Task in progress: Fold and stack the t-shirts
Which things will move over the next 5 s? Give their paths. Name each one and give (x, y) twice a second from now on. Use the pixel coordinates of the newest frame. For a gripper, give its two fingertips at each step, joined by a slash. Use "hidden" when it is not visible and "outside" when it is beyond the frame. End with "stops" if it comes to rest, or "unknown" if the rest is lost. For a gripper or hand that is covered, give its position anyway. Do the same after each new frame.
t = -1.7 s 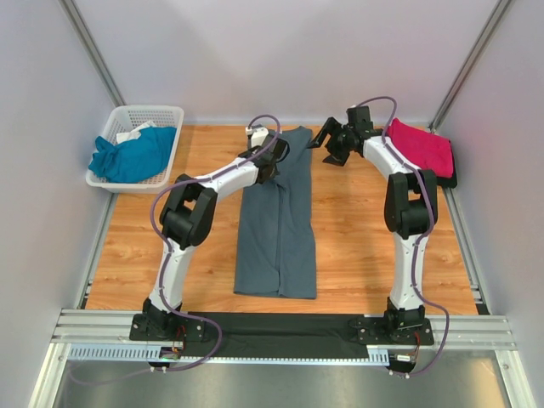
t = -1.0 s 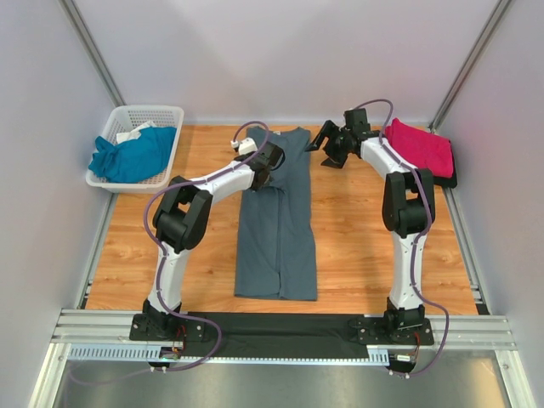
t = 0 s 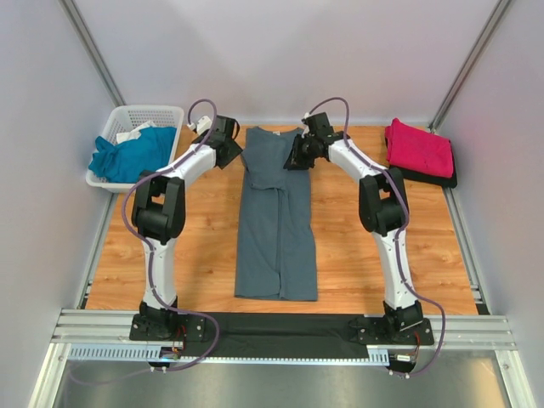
robot's left gripper: (228, 161)/(237, 153) (237, 158)/(245, 151) (240, 152)/(243, 149) (240, 152)/(240, 152) (241, 145)/(241, 145) (252, 146)/(252, 146) (241, 154)/(249, 148) (227, 141)/(243, 133) (224, 213)/(240, 203) (223, 280)/(238, 271) (230, 290)/(242, 282)
robot's right gripper: (286, 167)/(288, 168) (266, 180)/(269, 180) (260, 187)/(262, 187) (260, 187)/(262, 187) (260, 187)/(262, 187) (262, 188)/(265, 188) (262, 188)/(264, 188) (262, 173)/(269, 174) (299, 215)/(318, 216) (319, 281)/(338, 287) (313, 288)/(326, 293)

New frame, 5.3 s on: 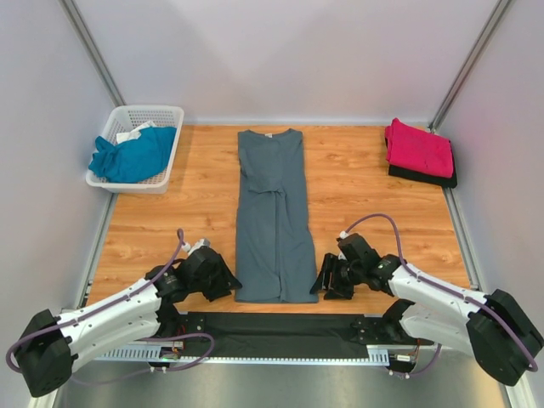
grey-blue t-shirt: (275, 220) (274, 221) (271, 212) (270, 195) (270, 190) (270, 187) stops
robot's left gripper: (230, 292)/(240, 285) (237, 292)/(237, 292) (231, 278)/(231, 278) (228, 227)/(228, 227) (236, 207)/(236, 207) (237, 195)/(237, 195) (238, 191)/(238, 191) (240, 188)/(240, 188) (238, 192)/(238, 192) (225, 184)/(242, 173) (246, 186)/(252, 182)
robot's right gripper: (310, 293)/(323, 297) (316, 300)/(316, 300) (305, 274)/(305, 274) (305, 220)/(305, 220) (295, 203)/(295, 203) (294, 190)/(294, 190) (297, 188)/(297, 188) (299, 185)/(299, 185) (299, 184)/(299, 184) (298, 175)/(309, 180) (296, 177)/(302, 179)

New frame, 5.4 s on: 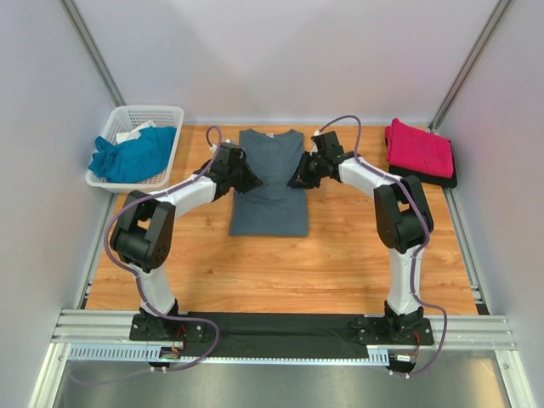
robot's left gripper: (262, 183)/(262, 183) (262, 185)/(262, 185) (254, 172)/(254, 172) (246, 174)/(246, 174) (254, 188)/(254, 188) (253, 185)/(253, 185) (253, 184)/(253, 184) (231, 154)/(242, 149) (218, 226)/(233, 219) (222, 232)/(235, 224) (225, 231)/(236, 225)
robot's right gripper: (289, 184)/(292, 185) (293, 185)/(294, 186) (298, 183)/(298, 184) (299, 183)/(299, 183) (299, 184)/(299, 184) (300, 184)/(300, 184) (301, 184)/(301, 184) (300, 166)/(320, 172) (302, 232)/(324, 243) (295, 227)/(312, 237) (294, 228)/(307, 235)

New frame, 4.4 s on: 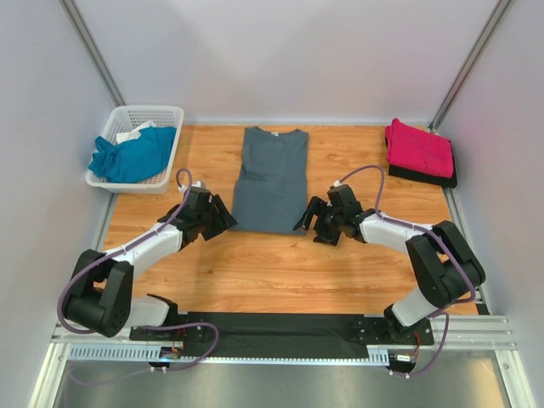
grey-blue t-shirt: (271, 183) (271, 183) (272, 184) (274, 202) (276, 221) (277, 234) (275, 222) (275, 220) (275, 217) (277, 210) (278, 206)
robot's left gripper: (222, 230)/(236, 222) (225, 232)/(236, 225) (229, 228)/(229, 228) (234, 248)/(234, 248) (230, 277)/(230, 277) (225, 274)/(225, 274) (220, 242)/(220, 242) (222, 219)/(222, 219) (225, 200)/(225, 200) (228, 186)/(228, 186) (229, 183)/(233, 182)
robot's right gripper: (295, 228)/(313, 239) (294, 228)/(308, 235) (299, 233)/(300, 233) (309, 247)/(309, 247) (324, 273)/(324, 273) (329, 268)/(329, 268) (322, 231)/(322, 231) (320, 206)/(320, 206) (316, 190)/(316, 190) (313, 182)/(313, 182) (306, 170)/(317, 175)

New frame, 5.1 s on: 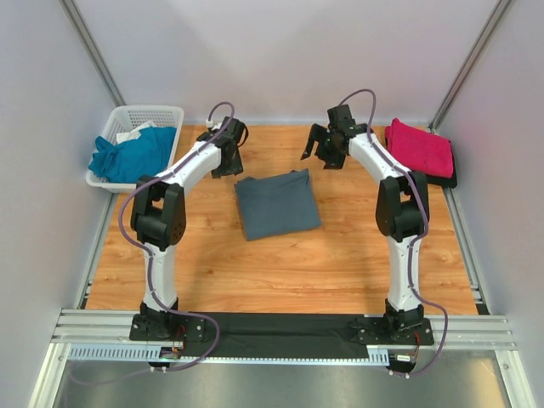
grey-blue t-shirt: (278, 205) (278, 205) (278, 205) (279, 204) (279, 204) (279, 204) (278, 203) (278, 203) (278, 203) (278, 203) (298, 190)
robot's left gripper: (221, 177)/(234, 174) (242, 155)/(242, 155) (245, 182)/(245, 182) (245, 180)/(245, 180) (242, 155)/(242, 155) (256, 185)/(256, 185) (257, 184)/(257, 184) (237, 166)/(260, 158) (209, 196)/(235, 189) (200, 198)/(227, 190) (192, 205)/(218, 195)
robot's right gripper: (304, 159)/(324, 167) (301, 151)/(301, 151) (298, 170)/(298, 170) (301, 164)/(301, 164) (309, 140)/(309, 140) (303, 173)/(303, 173) (305, 182)/(305, 182) (306, 170)/(326, 177) (308, 196)/(329, 204) (299, 191)/(315, 198) (307, 194)/(307, 194)

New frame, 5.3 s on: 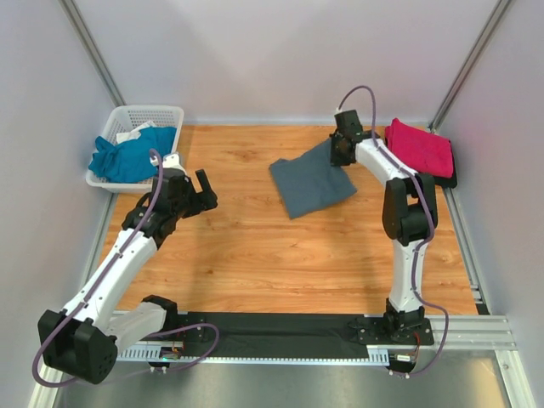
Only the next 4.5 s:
grey-blue t-shirt: (313, 180) (347, 163) (368, 153) (379, 146) (385, 137) (385, 129) (393, 122) (402, 122) (407, 130) (412, 144)
robot's left gripper: (188, 205)/(215, 196) (188, 202)/(214, 193) (199, 192)/(224, 184) (203, 191)/(227, 183) (205, 194)/(229, 186) (206, 197)/(229, 188) (207, 197)/(230, 188) (208, 197)/(231, 188) (210, 197)/(232, 188) (218, 191)/(238, 181)
robot's right gripper: (336, 164)/(337, 164) (376, 137)/(377, 137) (390, 127)/(390, 127) (399, 119)/(399, 119) (400, 111)/(401, 111) (399, 103)/(400, 103) (409, 94)/(410, 93) (420, 99)/(420, 99) (430, 107)/(430, 107) (443, 130)/(443, 130)

